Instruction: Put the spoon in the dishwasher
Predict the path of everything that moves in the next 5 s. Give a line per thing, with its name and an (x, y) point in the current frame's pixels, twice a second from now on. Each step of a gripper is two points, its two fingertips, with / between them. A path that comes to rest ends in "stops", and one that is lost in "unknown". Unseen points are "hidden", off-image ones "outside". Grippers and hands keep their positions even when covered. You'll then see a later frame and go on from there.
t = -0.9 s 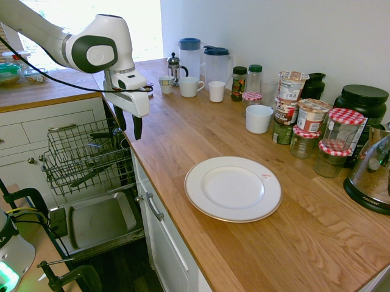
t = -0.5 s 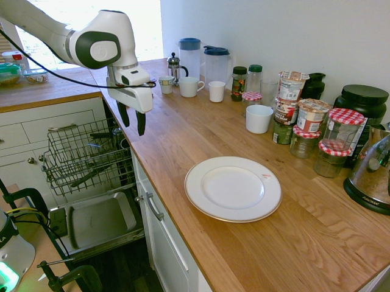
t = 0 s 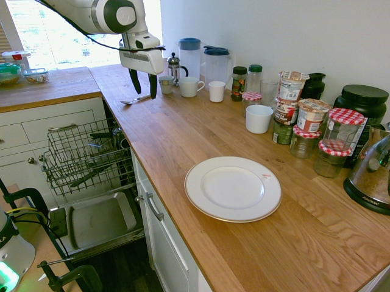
metal spoon: (136, 100) (136, 100) (136, 100) (136, 100) (136, 100) (136, 100) (136, 100) (136, 100) (137, 100) (136, 98) (131, 90)
gripper: (154, 96)/(141, 92) (151, 90)/(138, 87) (146, 95)/(134, 91) (146, 98)/(135, 93) (144, 98)/(133, 94) (144, 102)/(134, 97) (143, 102)/(133, 98) (140, 102)/(135, 100) (137, 101)/(135, 100) (139, 101)/(139, 101) (136, 90)/(136, 90)

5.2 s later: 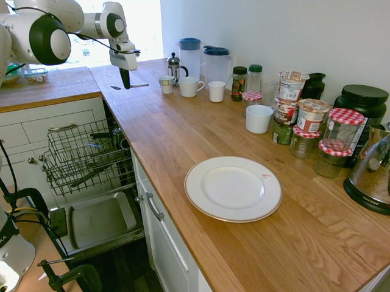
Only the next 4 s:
metal spoon: (129, 87) (109, 85) (93, 96) (83, 111) (74, 128) (75, 144) (82, 160) (87, 171) (87, 178)
gripper: (128, 87)/(127, 87) (110, 85)/(109, 85) (93, 96)/(93, 96) (75, 104)/(75, 104) (72, 129)/(71, 129) (70, 148)/(70, 148) (79, 159)/(79, 159) (85, 167)/(85, 167) (83, 161)/(83, 158)

